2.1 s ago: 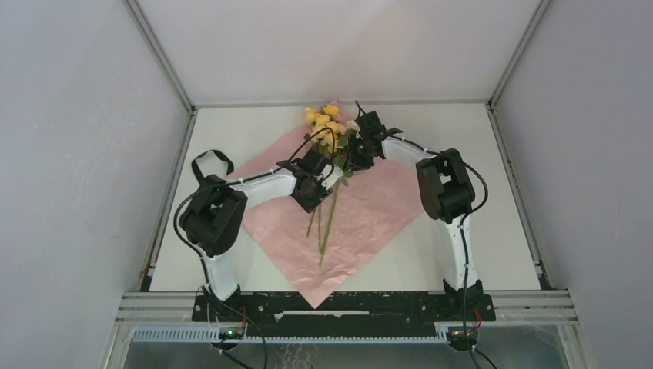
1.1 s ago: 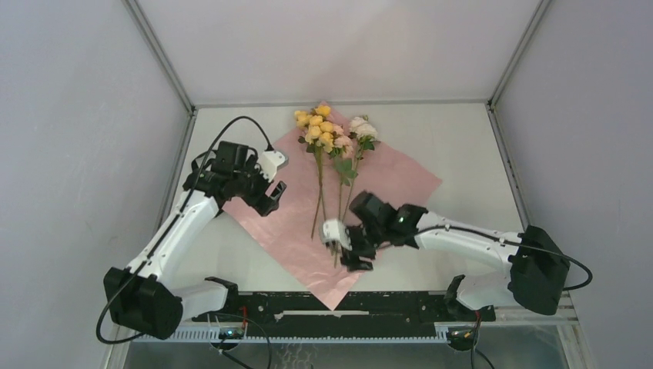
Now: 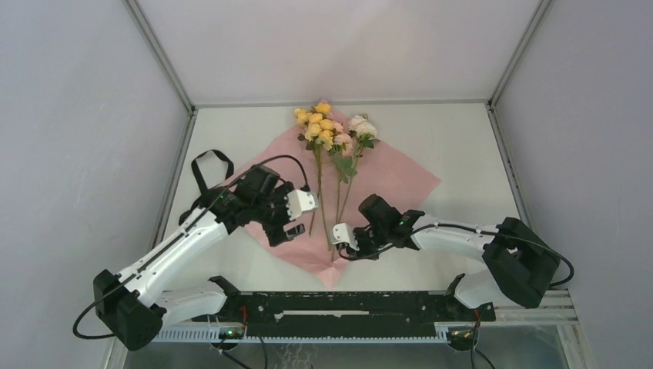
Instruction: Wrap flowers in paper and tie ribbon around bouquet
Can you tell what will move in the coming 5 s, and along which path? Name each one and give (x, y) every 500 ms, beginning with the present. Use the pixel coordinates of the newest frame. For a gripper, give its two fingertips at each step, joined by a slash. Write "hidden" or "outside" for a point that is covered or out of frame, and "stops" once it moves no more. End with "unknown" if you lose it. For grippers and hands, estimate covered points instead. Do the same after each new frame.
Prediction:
robot's left gripper: (285, 211)/(292, 238) (312, 245)/(305, 275) (316, 250)/(316, 250) (310, 248)/(310, 248) (307, 227)/(307, 227) (305, 228)/(305, 228) (305, 228)/(305, 228) (291, 211)/(295, 217) (304, 234)/(304, 239) (286, 240)/(286, 242) (314, 228)/(314, 232)
robot's right gripper: (349, 260)/(349, 260) (347, 261)/(347, 261) (349, 265)/(348, 257) (343, 236)/(344, 235) (348, 245)/(348, 245) (350, 240)/(358, 237) (342, 247)/(347, 243) (350, 243)/(350, 243) (351, 242)/(351, 242) stops

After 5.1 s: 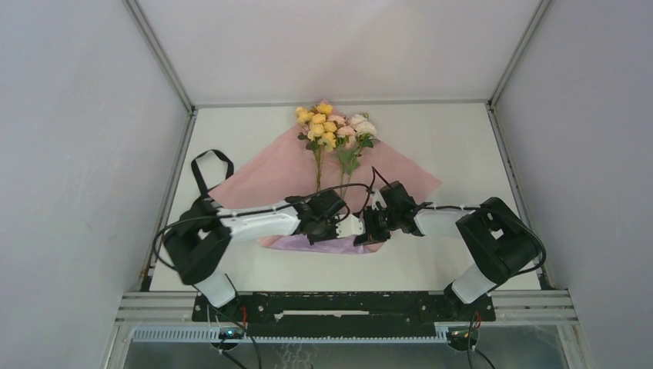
pink and purple wrapping paper: (323, 186) (324, 186) (324, 186) (326, 187) (326, 187) (315, 186) (307, 183) (303, 181) stops
robot's left gripper: (321, 233)/(322, 237) (324, 233)/(325, 237) (323, 234)/(324, 240) (341, 224)/(343, 230) (340, 225)/(342, 229) (340, 222)/(342, 223) (337, 215)/(340, 215) (324, 192)/(336, 194) (328, 181)/(343, 195) (329, 188)/(342, 199) (333, 186)/(333, 186)
robot's right gripper: (355, 243)/(357, 243) (394, 226)/(400, 228) (398, 217)/(401, 220) (400, 211)/(400, 211) (379, 205)/(379, 205) (354, 205)/(354, 205) (337, 214)/(337, 214) (336, 217)/(336, 217) stops

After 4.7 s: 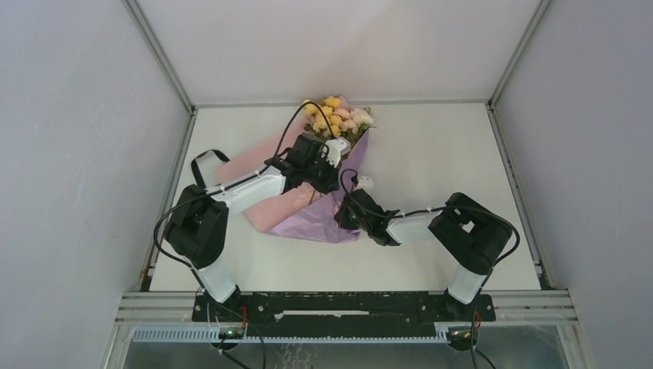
pink and purple wrapping paper: (302, 180) (299, 182) (296, 183) (294, 183) (294, 184) (292, 184) (291, 185) (290, 185) (290, 186) (291, 186) (303, 208)
yellow flowers: (324, 149) (322, 150) (320, 152) (320, 152) (319, 153) (317, 154) (316, 154) (315, 155) (315, 155) (315, 155) (326, 171)
pink flower: (340, 151) (338, 152) (336, 154) (335, 154) (334, 155) (332, 155) (331, 155) (331, 156) (331, 156) (331, 156) (342, 171)
white flower: (351, 149) (349, 150) (347, 152) (346, 152) (347, 154) (344, 154) (344, 154) (344, 155) (344, 155) (344, 155) (356, 169)
robot's left gripper: (338, 187)/(339, 188) (315, 177)/(315, 177) (307, 187)/(307, 187) (305, 186)/(305, 186) (298, 174)/(298, 174) (295, 176)/(295, 176) (295, 174)/(295, 174) (294, 173)/(294, 173) (294, 172)/(294, 172) (294, 173)/(294, 173) (309, 193)/(309, 193)
robot's right gripper: (336, 218)/(336, 218) (332, 224)/(337, 222) (340, 235)/(347, 232) (330, 226)/(331, 226) (323, 234)/(323, 233) (336, 240)/(339, 238) (311, 236)/(313, 234) (320, 246)/(324, 243) (333, 223)/(344, 223) (334, 223)/(334, 223) (357, 245)/(357, 245)

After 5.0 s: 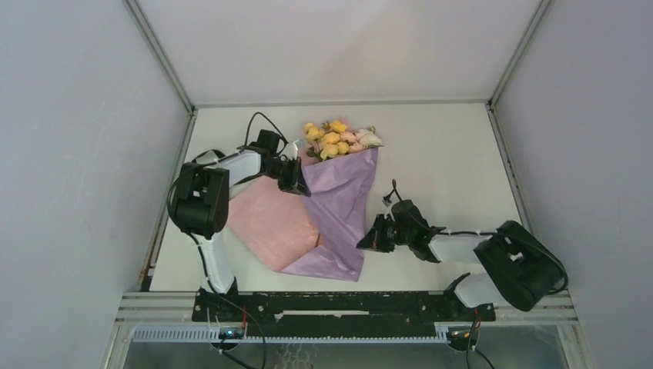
pink and purple wrapping paper: (304, 210) (304, 211) (304, 212) (306, 207) (309, 203) (307, 202) (306, 200) (308, 198) (311, 198) (320, 198) (331, 194)
yellow flowers: (328, 172) (328, 173) (328, 174) (326, 170) (330, 166) (330, 165) (330, 164) (330, 163) (330, 163) (328, 159) (322, 160)
white flower: (357, 170) (358, 171) (358, 172) (357, 168) (359, 165) (358, 165) (358, 163) (358, 162) (359, 162) (354, 160) (347, 159)
robot's left gripper: (309, 194)/(309, 194) (313, 197)/(313, 197) (312, 198)/(312, 198) (312, 192)/(312, 192) (313, 189)/(313, 189) (311, 188)/(311, 188) (243, 181)/(264, 182) (221, 205)/(241, 206) (250, 204)/(258, 205) (276, 193)/(276, 193) (333, 176)/(333, 176)
robot's right gripper: (358, 247)/(358, 247) (374, 224)/(383, 227) (372, 169)/(382, 174) (378, 161)/(378, 161) (384, 154)/(386, 155) (327, 202)/(327, 202) (319, 227)/(319, 227) (320, 227)/(320, 227) stops

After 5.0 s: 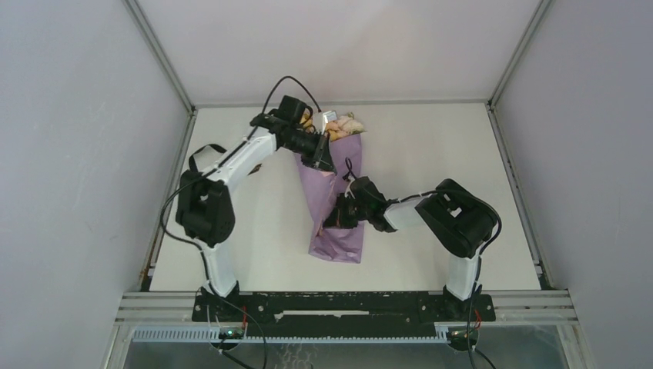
robot's left gripper: (336, 174)/(336, 174) (342, 184)/(342, 184) (342, 186)/(342, 186) (359, 177)/(359, 177) (355, 189)/(355, 189) (355, 187)/(355, 187) (355, 187)/(355, 187) (346, 177)/(358, 183) (332, 204)/(335, 211) (335, 234)/(335, 247) (334, 246)/(331, 267)
robot's right gripper: (324, 225)/(324, 225) (327, 226)/(327, 226) (355, 220)/(363, 222) (349, 225)/(349, 225) (342, 231)/(345, 231) (375, 200)/(386, 204) (356, 191)/(366, 195) (362, 202)/(362, 202) stops

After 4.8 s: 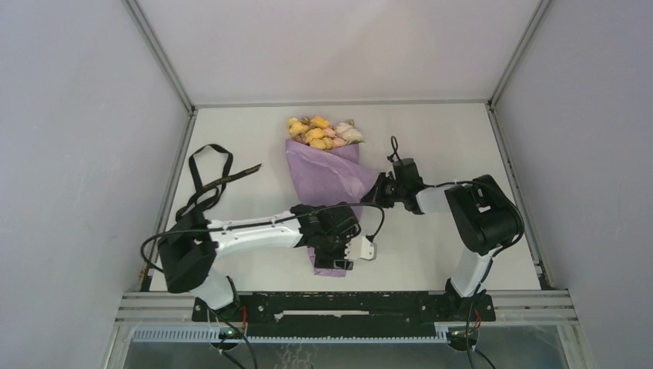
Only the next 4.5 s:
pink and purple wrapping paper: (329, 199) (329, 199) (330, 199) (329, 199) (329, 199) (327, 200) (322, 202) (317, 205) (319, 203) (325, 199)
robot's left gripper: (334, 246)/(331, 266) (343, 235)/(342, 249) (340, 240)/(339, 256) (340, 239)/(339, 256) (341, 239)/(339, 256) (340, 235)/(337, 253) (340, 202)/(343, 227) (289, 184)/(308, 192) (293, 194)/(312, 198) (277, 189)/(297, 198)
robot's right gripper: (363, 200)/(363, 200) (361, 202)/(361, 202) (375, 189)/(381, 191) (362, 179)/(374, 179) (354, 183)/(366, 184) (349, 176)/(359, 178) (344, 179)/(353, 182) (337, 182)/(346, 184) (324, 188)/(330, 190) (334, 188)/(334, 188)

